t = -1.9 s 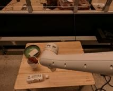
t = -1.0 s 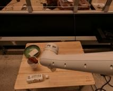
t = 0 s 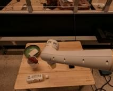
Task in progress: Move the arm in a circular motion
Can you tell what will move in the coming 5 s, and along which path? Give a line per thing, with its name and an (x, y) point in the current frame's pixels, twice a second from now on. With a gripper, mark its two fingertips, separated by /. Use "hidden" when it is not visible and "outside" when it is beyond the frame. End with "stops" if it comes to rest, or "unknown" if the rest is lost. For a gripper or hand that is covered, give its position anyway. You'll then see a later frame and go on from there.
robot's right gripper: (53, 67)/(48, 57) (51, 59)/(47, 50) (51, 53)/(47, 45) (59, 51)/(57, 46) (66, 54)/(63, 46) (73, 60)/(69, 50) (70, 66)/(66, 54) (64, 67)/(59, 54) (56, 62)/(49, 51) (56, 56)/(49, 46) (59, 54)/(53, 45)

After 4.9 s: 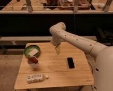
robot's right gripper: (57, 54)/(51, 44) (65, 56)/(60, 46) (68, 61)/(63, 50) (68, 67)/(62, 54) (59, 64)/(52, 53) (58, 59)/(51, 49) (57, 54)/(51, 45) (65, 56)/(59, 46) (67, 58)/(63, 48) (69, 67)/(64, 55) (63, 66)/(57, 55)

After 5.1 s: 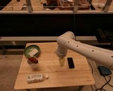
robot's right gripper: (61, 66)/(54, 54) (57, 62)/(50, 52) (56, 54)/(50, 45) (61, 55)/(56, 46) (69, 57)/(64, 47) (72, 65)/(67, 53) (67, 68)/(61, 56) (57, 65)/(50, 54) (56, 57)/(49, 48) (59, 53)/(53, 45) (68, 55)/(62, 46)

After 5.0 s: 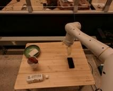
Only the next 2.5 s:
robot's right gripper: (68, 55)/(62, 46) (73, 59)/(67, 49) (73, 68)/(67, 56) (64, 69)/(57, 57) (57, 63)/(49, 53) (57, 55)/(49, 47)

